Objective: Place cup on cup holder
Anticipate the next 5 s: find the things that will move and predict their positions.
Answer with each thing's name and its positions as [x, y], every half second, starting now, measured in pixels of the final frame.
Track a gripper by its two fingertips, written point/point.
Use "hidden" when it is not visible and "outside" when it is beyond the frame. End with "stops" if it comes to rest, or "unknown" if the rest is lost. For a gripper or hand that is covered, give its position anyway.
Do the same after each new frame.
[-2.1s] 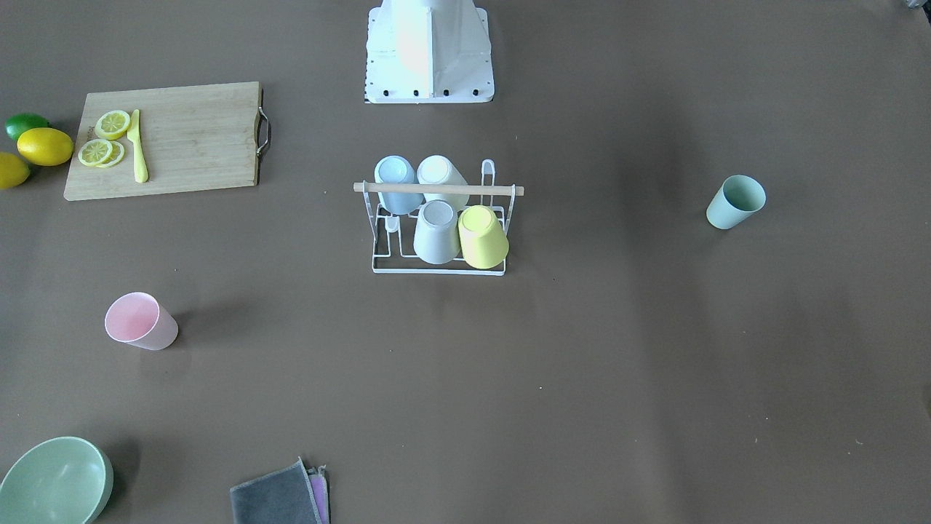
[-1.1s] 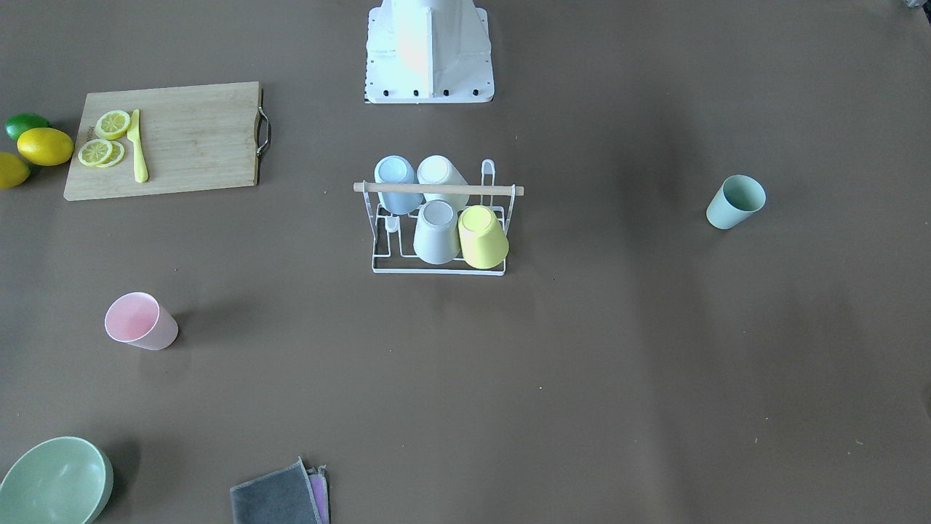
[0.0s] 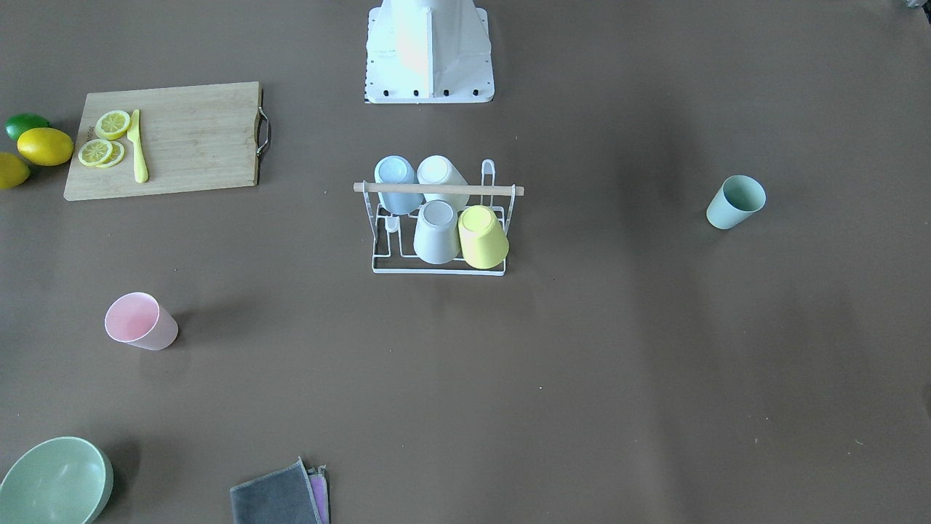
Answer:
robot's left gripper: outside outside outside outside outside outside outside outside/[881, 231] [840, 261]/[783, 254] [798, 261]/[745, 253] [782, 247]/[731, 244]
robot's right gripper: outside outside [7, 281]/outside [54, 316]/outside [99, 340]/[20, 375] [142, 338]/[77, 382] [160, 332]/[104, 379] [169, 327]/[122, 376] [182, 320]/[142, 369] [184, 313]/[148, 361] [177, 308]/[142, 355]

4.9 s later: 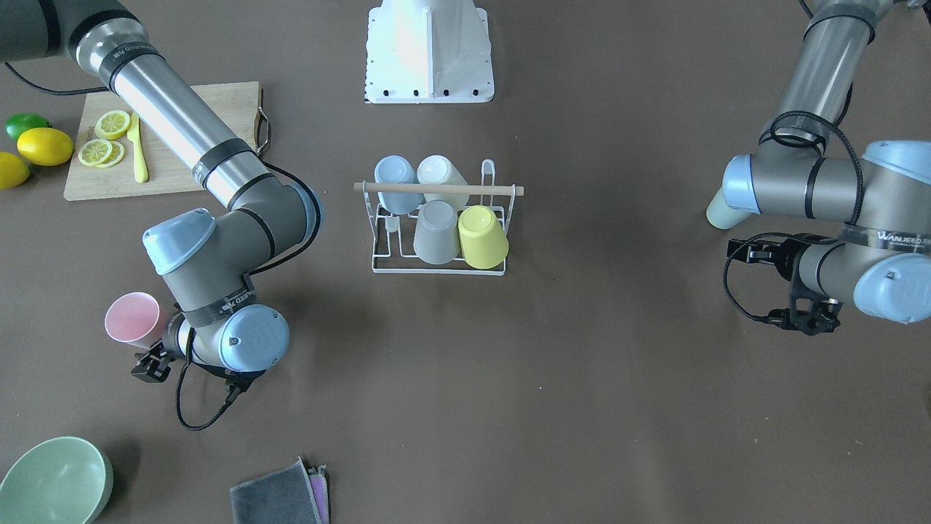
pink cup: [141, 322] [141, 322] [137, 320] [133, 319] [128, 318] [123, 318] [115, 316] [94, 309] [64, 293] [33, 277] [54, 269]
robot's left gripper: [785, 248]/[734, 244] [763, 239]/[715, 235] [765, 230]/[718, 225] [762, 222]/[717, 220] [760, 221]/[714, 220] [756, 219]/[711, 218] [753, 214]/[708, 214] [753, 211]/[708, 211] stops
robot's right gripper: [179, 309]/[144, 355] [172, 307]/[138, 352] [167, 305]/[133, 351] [161, 305]/[127, 351] [156, 306]/[122, 353] [150, 306]/[115, 352] [142, 303]/[108, 347] [112, 297]/[82, 335] [59, 283]/[19, 322] [57, 255]/[12, 293] [87, 233]/[41, 270]

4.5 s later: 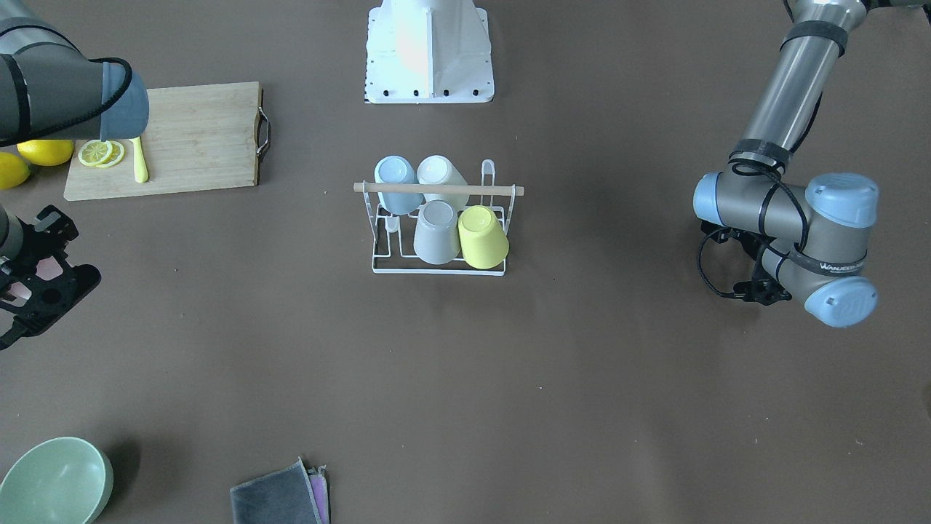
pink cup: [32, 277] [55, 269] [78, 261] [93, 278] [115, 271] [140, 233] [212, 217] [283, 201] [352, 187] [373, 194] [392, 200]
mint green cup: hidden hidden hidden hidden hidden hidden hidden hidden [799, 256] [778, 257] [754, 254]
robot's left gripper: [751, 208]/[707, 209] [750, 206]/[705, 208] [746, 205]/[704, 207] [739, 202]/[707, 204] [739, 193]/[707, 195] [766, 198]/[730, 197] [799, 207]/[757, 196] [820, 246]/[775, 228] [827, 287]/[779, 266] [810, 306]/[755, 292] [774, 290]/[716, 276]
robot's right gripper: [58, 254]/[12, 291] [88, 233]/[42, 270] [112, 236]/[75, 278] [123, 265]/[92, 311] [149, 261]/[119, 310] [180, 223]/[148, 274] [254, 201]/[220, 252] [344, 184]/[313, 236] [391, 177]/[360, 226] [417, 181]/[389, 226] [423, 195]/[397, 236]

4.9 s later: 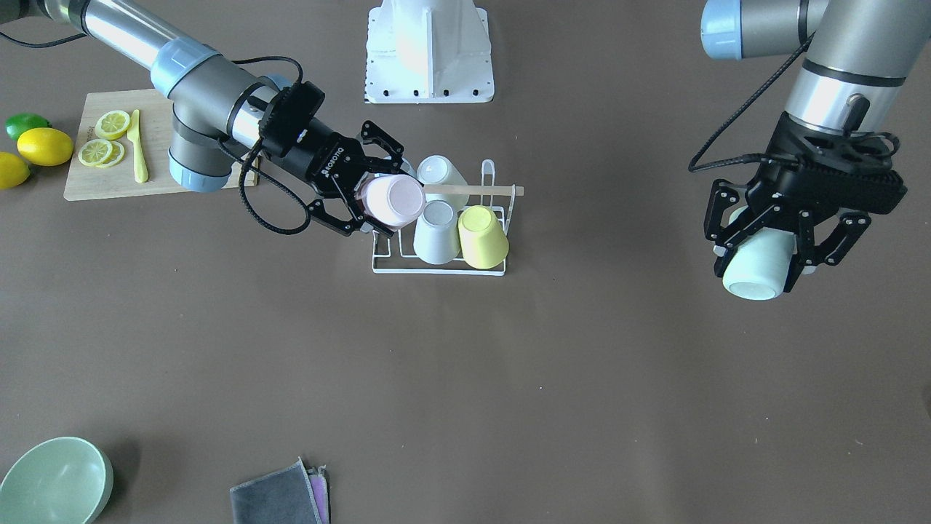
pink cup: [391, 199] [394, 204] [397, 208] [399, 211] [399, 213] [399, 212] [401, 205] [402, 201] [398, 213] [394, 224] [390, 235]
mint green cup: [761, 258] [708, 234] [656, 210] [602, 181] [551, 149] [507, 121] [500, 128] [493, 135] [491, 141] [490, 147] [489, 153]
robot's left gripper: [779, 290]/[721, 277] [753, 277]/[696, 253] [680, 250]/[629, 221] [614, 213]/[570, 186] [549, 171]/[509, 147] [514, 138]/[476, 115] [504, 136]/[468, 115] [500, 151]/[463, 131] [492, 153]/[455, 134] [494, 162]/[457, 144] [498, 170]/[460, 152]

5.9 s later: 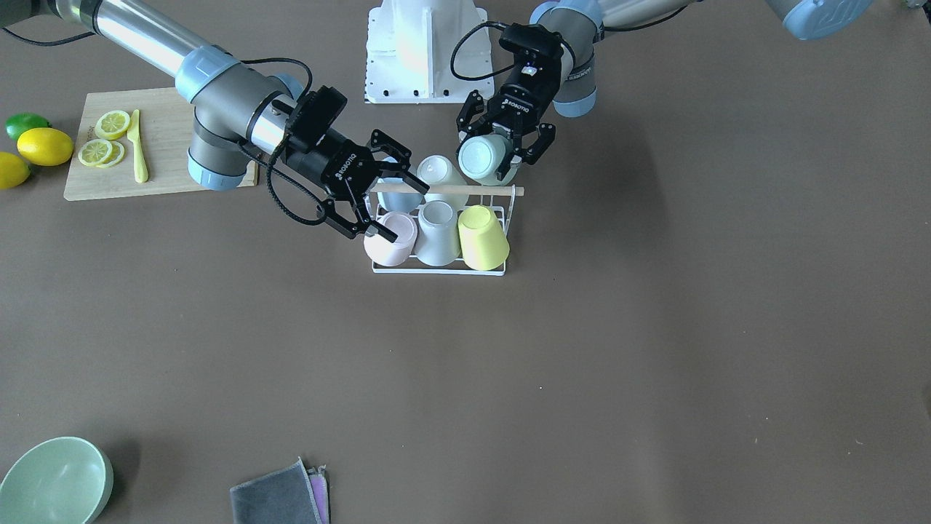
mint green cup: [486, 159] [487, 170] [487, 180] stops
robot's left gripper: [495, 177]/[458, 160] [496, 177]/[459, 160] [509, 177]/[458, 152] [528, 176]/[471, 151] [539, 177]/[477, 150] [567, 214]/[508, 188] [670, 307]/[600, 276] [737, 324]/[671, 299] [833, 298]/[768, 289] outside/[875, 242] outside
robot's right gripper: [428, 194]/[398, 239] [425, 195]/[396, 240] [382, 202]/[352, 252] [347, 187]/[311, 239] [298, 193]/[253, 239] [144, 253]/[75, 286] outside outside outside outside outside

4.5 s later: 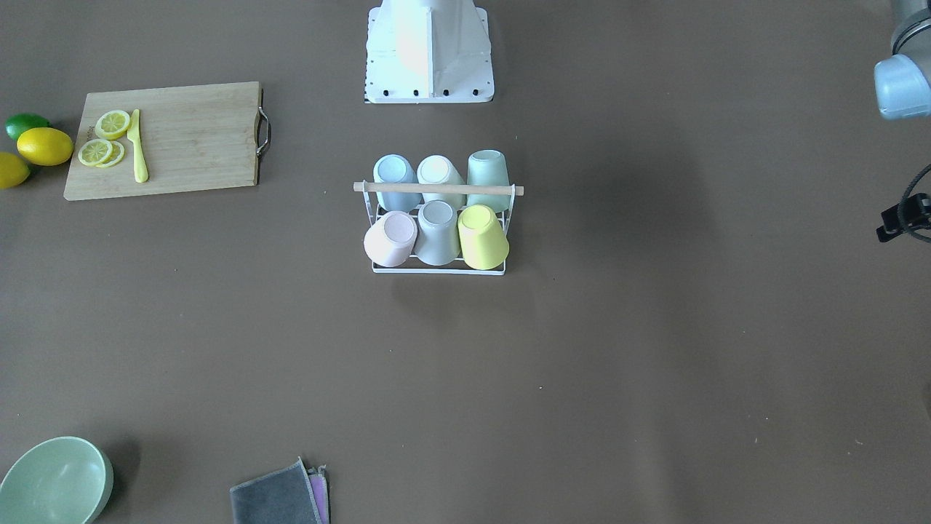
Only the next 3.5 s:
robot's left gripper: outside/[879, 239] outside outside stops

